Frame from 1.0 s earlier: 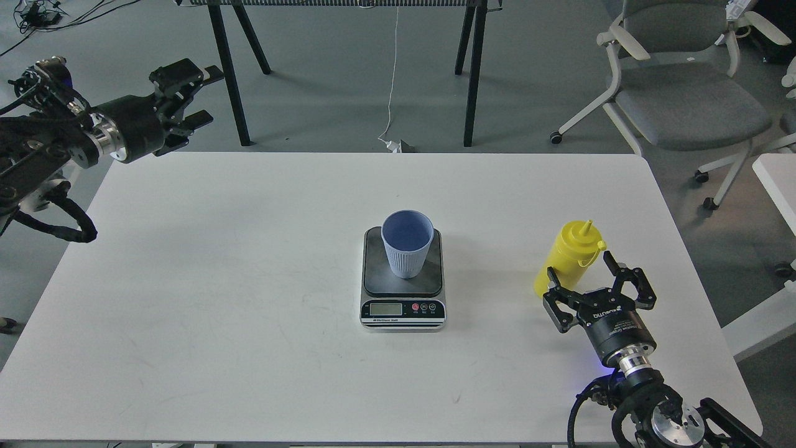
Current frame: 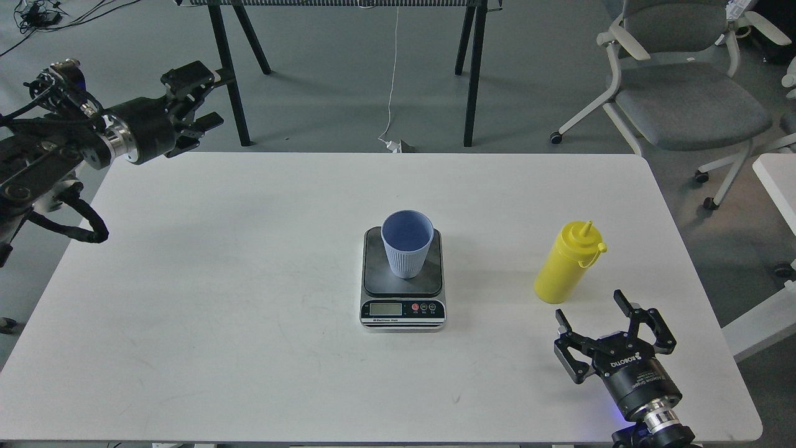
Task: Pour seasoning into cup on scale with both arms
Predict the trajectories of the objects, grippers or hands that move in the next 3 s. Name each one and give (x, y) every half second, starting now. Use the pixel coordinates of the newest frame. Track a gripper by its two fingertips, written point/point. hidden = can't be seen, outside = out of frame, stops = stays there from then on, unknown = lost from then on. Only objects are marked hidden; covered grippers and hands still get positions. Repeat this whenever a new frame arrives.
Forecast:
robot's left gripper: (229, 75)/(218, 114) (241, 74)/(231, 113) (246, 64)/(236, 105) (247, 33)/(237, 75) (235, 26)/(228, 70) (228, 10)/(226, 58) outside/(228, 39)
robot's right gripper: (616, 291)/(562, 307) (684, 285)/(623, 309) (788, 185)/(711, 223) (776, 49)/(702, 99) (674, 55)/(618, 101) (609, 62)/(568, 113) (616, 64)/(574, 115)

